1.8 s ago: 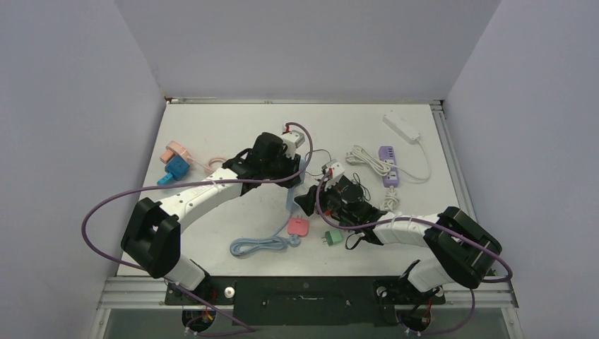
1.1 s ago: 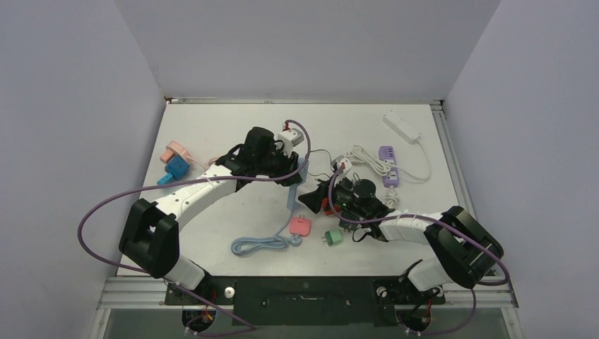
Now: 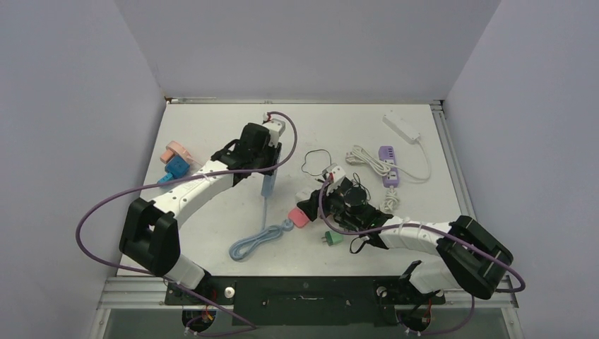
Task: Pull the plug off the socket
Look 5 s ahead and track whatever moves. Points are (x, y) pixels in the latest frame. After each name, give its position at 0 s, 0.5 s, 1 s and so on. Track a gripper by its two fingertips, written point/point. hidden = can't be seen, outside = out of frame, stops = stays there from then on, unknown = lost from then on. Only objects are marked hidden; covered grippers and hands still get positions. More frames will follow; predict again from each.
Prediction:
light blue power strip: (271, 170) (252, 127) (257, 122) (270, 125) (278, 127) stops
round pink corded socket: (177, 154) (177, 154) (177, 154) (177, 154) hidden hidden hidden (177, 154) hidden hidden (239, 161)
white cube adapter: (305, 198) (311, 208) (318, 221) (324, 227) stops
robot's left gripper: (269, 163)/(275, 165) (247, 116)/(254, 117) (253, 113)/(259, 114) (245, 128)/(268, 127) (224, 138)/(249, 133) (196, 168)/(218, 155) (203, 165)/(206, 163) (241, 166)/(242, 165) (207, 162)/(220, 155) (205, 165)/(208, 162) (224, 167)/(225, 166)
robot's right gripper: (298, 203)/(311, 194) (303, 213)/(317, 204) (312, 223)/(327, 215) (316, 223)/(333, 215) (302, 207)/(326, 194) (307, 196)/(330, 184) stops

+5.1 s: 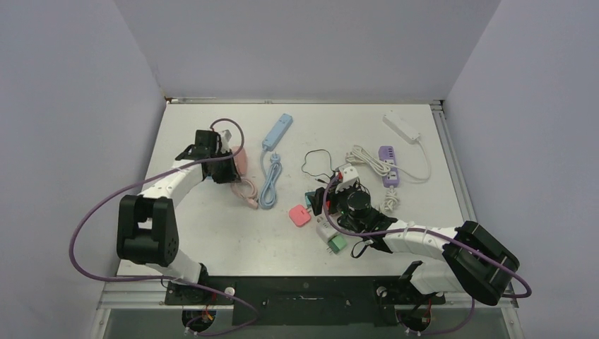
round pink corded socket: (239, 161) (258, 185) (270, 196) (269, 197) (269, 197) (272, 197) (284, 196) (290, 190) (284, 187) (285, 185) (288, 184)
blue cube adapter: hidden (240, 194) (254, 203) (254, 204) (254, 204) (257, 204) (269, 203) (276, 198) (272, 196) (275, 193) (278, 191)
cyan plug: hidden (218, 193) hidden hidden (236, 201) (239, 202) (250, 201) (259, 198) (259, 198) (263, 195) (268, 191)
robot's left gripper: (238, 179)/(240, 179) (262, 215)/(264, 215) (246, 206)/(269, 201) (234, 195)/(252, 182) (205, 175)/(227, 165) (202, 173)/(225, 164) (210, 171)/(232, 165) (239, 184)/(258, 182) (247, 197)/(266, 195) (260, 192)/(278, 191) (267, 190)/(282, 188)
robot's right gripper: (309, 195)/(332, 185) (311, 193)/(334, 184) (312, 194)/(335, 185) (307, 191)/(330, 183) (262, 189)/(290, 187) (261, 196)/(283, 195) (287, 195)/(294, 196) (290, 190)/(295, 190) (286, 193)/(291, 193) (285, 192)/(295, 191) (293, 186)/(312, 180)

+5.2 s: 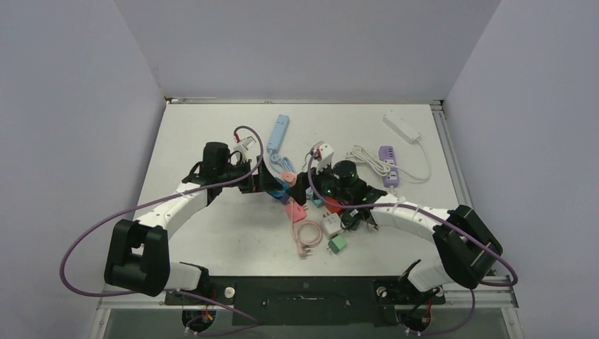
round pink corded socket: (289, 184) (288, 184) (284, 189) hidden hidden (300, 193) (305, 196) stops
blue cube adapter: (278, 190) (279, 190) (274, 187) (274, 188) (274, 188) (288, 188) (297, 192) (299, 194) stops
cyan plug: (271, 191) (272, 190) (269, 182) (269, 179) (268, 179) (288, 173) (301, 177) (305, 181) (305, 181) (306, 180) (310, 177)
robot's left gripper: (268, 188)/(283, 186) (268, 184)/(282, 182) (257, 176)/(271, 173) (232, 175)/(250, 168) (232, 178)/(250, 171) (245, 183)/(263, 177) (274, 191)/(288, 184) (286, 192)/(297, 186) (290, 194)/(299, 189) (295, 192)/(301, 188) (295, 190)/(303, 187)
robot's right gripper: (287, 191)/(306, 176) (275, 201)/(291, 182) (269, 200)/(283, 184) (264, 189)/(273, 180) (265, 189)/(271, 184) (283, 181)/(288, 178) (298, 182)/(302, 179) (301, 184)/(305, 182) (301, 185)/(305, 182) (301, 184)/(306, 182) (306, 181)/(310, 179)

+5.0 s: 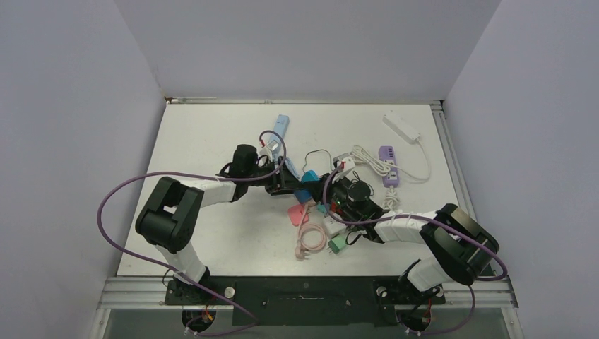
round pink corded socket: (309, 196) (309, 196) (309, 196) (309, 196) (309, 196) (308, 195) (303, 188) (297, 184) stops
blue cube adapter: (303, 193) (303, 193) (302, 194) (303, 194) (303, 194) (303, 193) (299, 188) (293, 184) stops
cyan plug: (310, 177) (310, 178) (308, 181) (311, 179) (310, 180) (312, 178) (314, 179) (309, 197) hidden (308, 201) (308, 201)
robot's left gripper: (295, 190)/(303, 187) (295, 191)/(303, 187) (295, 192)/(302, 189) (295, 191)/(303, 188) (295, 192)/(303, 189) (295, 192)/(303, 189) (288, 188)/(295, 184) (281, 184)/(289, 180) stops
robot's right gripper: (306, 181)/(310, 179) (304, 183)/(309, 181) (304, 184)/(309, 182) (307, 183)/(311, 181) (305, 185)/(310, 183) (306, 182)/(311, 180) (306, 184)/(311, 181) (306, 205)/(311, 202) (304, 212)/(317, 205) (307, 196)/(329, 187) (303, 189)/(325, 179)

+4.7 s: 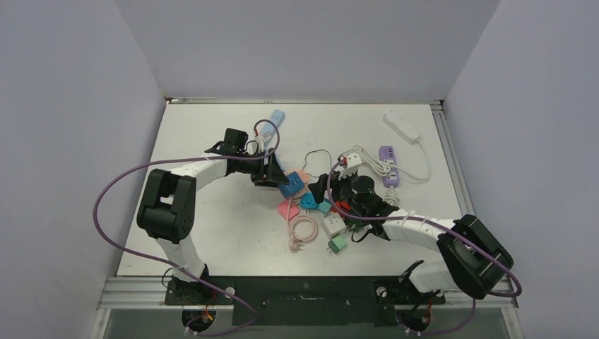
blue cube adapter: (291, 184) (291, 185) (291, 185) (292, 185) (295, 191) (299, 197) (299, 200) stops
cyan plug: (308, 201) (308, 201) (309, 203) (310, 206) (312, 212) (314, 219) (315, 222) (315, 224) (315, 225) (315, 224) (317, 220)
pink square plug: (288, 210) (288, 210) (288, 210) (288, 210) (290, 215) (292, 219) stops
robot's left gripper: (280, 185)/(288, 182) (280, 186)/(288, 183) (281, 186)/(289, 182) (281, 186)/(289, 182) (269, 177)/(283, 173) (277, 189)/(291, 183) (285, 194)/(294, 190) (288, 196)/(294, 192) (291, 195)/(295, 192) (291, 192)/(294, 190) (286, 189)/(295, 185)
robot's right gripper: (309, 186)/(331, 177) (295, 193)/(316, 181) (284, 190)/(305, 177) (284, 190)/(299, 180) (291, 196)/(306, 185) (295, 203)/(309, 191) (294, 205)/(307, 193) (294, 205)/(307, 194) (295, 205)/(308, 193) (297, 200)/(310, 191) (298, 200)/(311, 191)

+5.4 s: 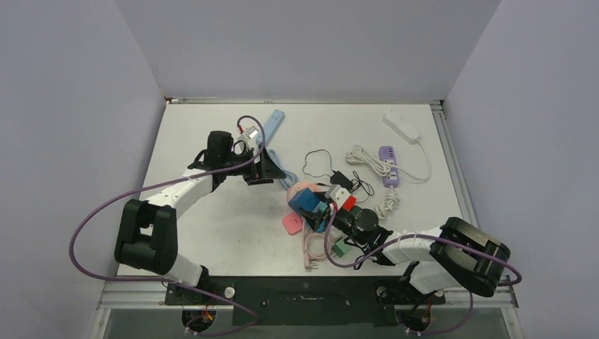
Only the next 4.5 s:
round pink corded socket: (301, 195) (299, 194) (299, 194) (299, 196) (298, 198) (299, 203) (296, 209) stops
blue cube adapter: (304, 203) (299, 205) (299, 207) (299, 209) (299, 209) (299, 212) (295, 217) (295, 213) stops
pink square plug: (292, 223) (292, 223) (292, 223) (292, 223) (292, 223) (291, 224) (283, 227) stops
robot's left gripper: (274, 180)/(285, 175) (281, 188)/(289, 184) (288, 190)/(293, 189) (289, 192)/(292, 192) (287, 193)/(291, 193) (287, 198)/(291, 197) (283, 203)/(287, 202) stops
robot's right gripper: (299, 208)/(311, 193) (296, 213)/(307, 195) (295, 215)/(305, 196) (295, 217)/(305, 198) (296, 216)/(307, 198) (297, 217)/(307, 201) (291, 223)/(301, 207) (293, 215)/(303, 201) stops

